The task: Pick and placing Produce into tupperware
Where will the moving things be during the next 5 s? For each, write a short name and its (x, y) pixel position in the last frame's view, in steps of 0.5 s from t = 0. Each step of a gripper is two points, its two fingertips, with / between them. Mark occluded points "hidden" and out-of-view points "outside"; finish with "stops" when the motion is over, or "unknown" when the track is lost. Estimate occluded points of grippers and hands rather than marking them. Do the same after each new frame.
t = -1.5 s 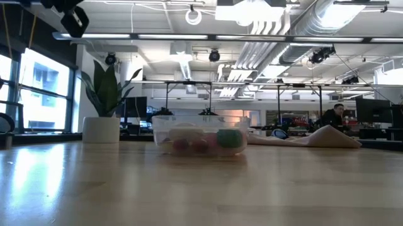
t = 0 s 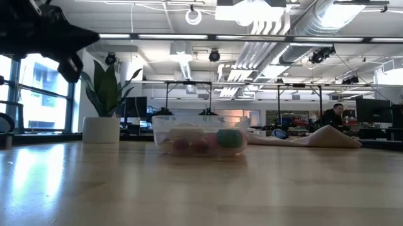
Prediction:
left gripper: (100, 36)/(98, 37) (100, 40)/(98, 41) (100, 44)/(98, 45) stops
right gripper: outside outside outside outside outside outside outside outside (321, 34)/(323, 36) (320, 42)/(322, 43) (319, 49)/(320, 50)

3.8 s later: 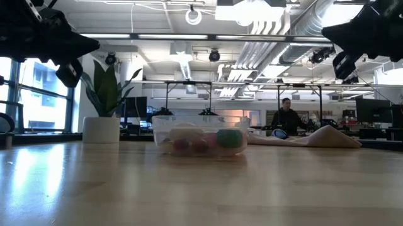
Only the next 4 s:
right gripper: (322, 31)/(323, 33) (321, 39)/(322, 40) (320, 46)/(321, 47) (319, 53)/(320, 55) stops

